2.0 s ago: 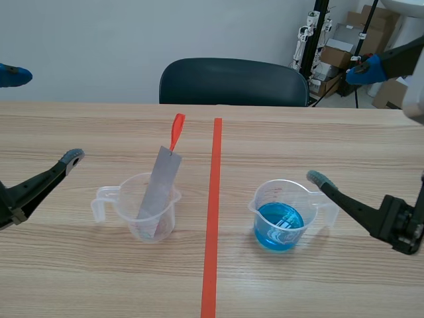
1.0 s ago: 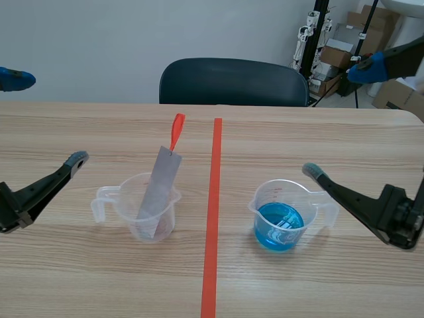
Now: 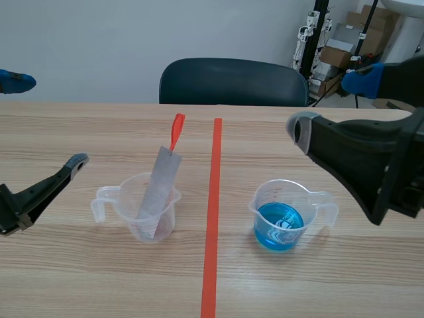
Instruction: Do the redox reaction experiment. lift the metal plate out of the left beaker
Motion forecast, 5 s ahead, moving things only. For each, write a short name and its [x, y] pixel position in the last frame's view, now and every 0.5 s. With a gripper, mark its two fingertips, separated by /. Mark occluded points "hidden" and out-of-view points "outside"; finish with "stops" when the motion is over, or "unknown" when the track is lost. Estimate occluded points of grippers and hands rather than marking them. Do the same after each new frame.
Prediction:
robot's left gripper: [35, 96]/[80, 161] [32, 204]/[76, 261] outside outside outside [4, 285]/[59, 306] [22, 258]/[70, 285] [29, 260]/[74, 291] [34, 260]/[78, 294] stops
robot's right gripper: [314, 118]/[364, 84] [316, 111]/[368, 84] [318, 108]/[372, 86] [303, 138]/[352, 124] [281, 103]/[330, 103] [231, 117]/[281, 122] [204, 137]/[254, 138] [191, 144]/[240, 144] [171, 144]/[219, 142] [152, 150]/[201, 147] [148, 151]/[198, 148]

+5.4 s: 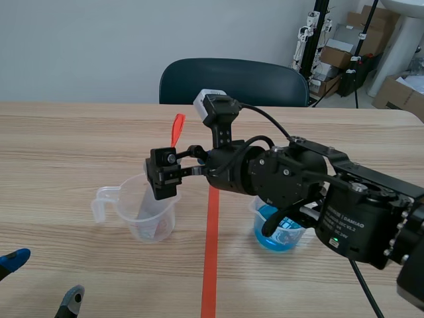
metal plate with red ribbon: [159, 187] [159, 187] [159, 187] [157, 187] [154, 185] [148, 181] [142, 180] [135, 170] [130, 155] [130, 125] [132, 100]
robot's right gripper: [158, 162]/[206, 159] [162, 154]/[198, 152] [171, 154]/[190, 152] [173, 155]/[175, 155] [169, 156]/[170, 155] [155, 154]/[156, 153] [140, 155]/[141, 154] [133, 145]/[134, 144] [130, 125]/[131, 124] [133, 90]/[134, 90] [141, 62]/[142, 61]

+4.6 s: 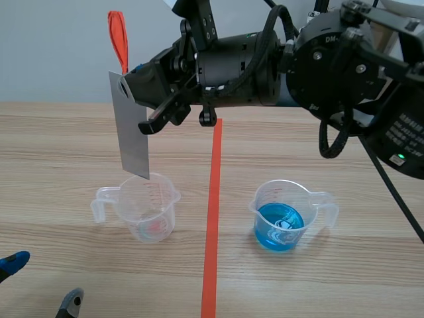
metal plate with red ribbon: [131, 118] [132, 95] [129, 118] [138, 109] [137, 103] [133, 92] stops
robot's right gripper: [135, 82]/[136, 81] [139, 53]/[140, 52] [131, 78]/[132, 77] [139, 70]/[140, 70] [138, 64]/[139, 63] [135, 49]/[136, 49] stops

